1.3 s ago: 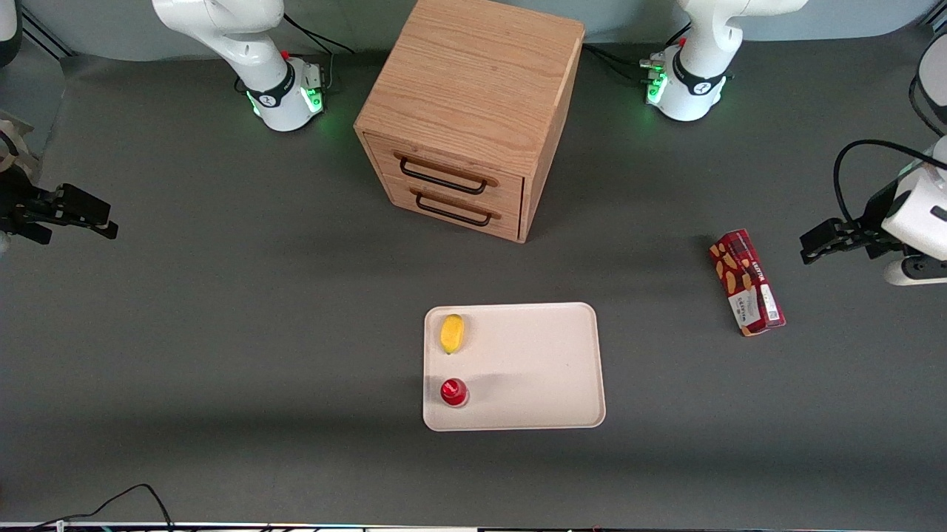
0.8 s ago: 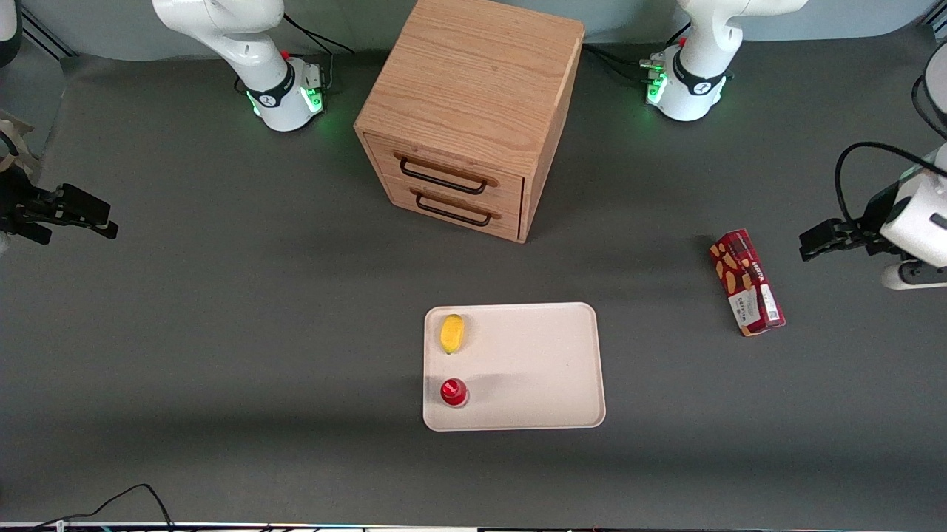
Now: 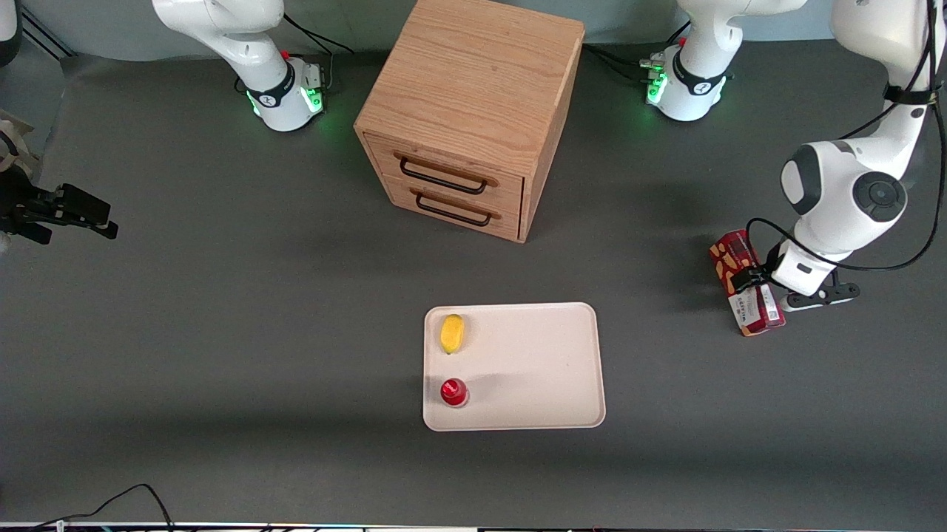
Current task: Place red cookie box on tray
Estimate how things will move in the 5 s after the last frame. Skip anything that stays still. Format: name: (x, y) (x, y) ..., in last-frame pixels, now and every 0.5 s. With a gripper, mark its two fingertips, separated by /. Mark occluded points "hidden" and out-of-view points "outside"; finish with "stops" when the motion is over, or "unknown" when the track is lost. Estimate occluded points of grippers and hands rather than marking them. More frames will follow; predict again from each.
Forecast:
red cookie box: (747, 282) (750, 279) (762, 270) (772, 254) (718, 265) (608, 329) (579, 365) (573, 370) stops
gripper: (738, 290)/(778, 282) (740, 300)/(755, 297) (757, 289)/(765, 287) (818, 254)/(829, 252) (714, 286)/(724, 281) (598, 355)/(607, 351) (589, 385)/(596, 382) (572, 384)/(580, 381) (566, 387)/(586, 380) (566, 378)/(607, 362) (606, 337)/(655, 318)

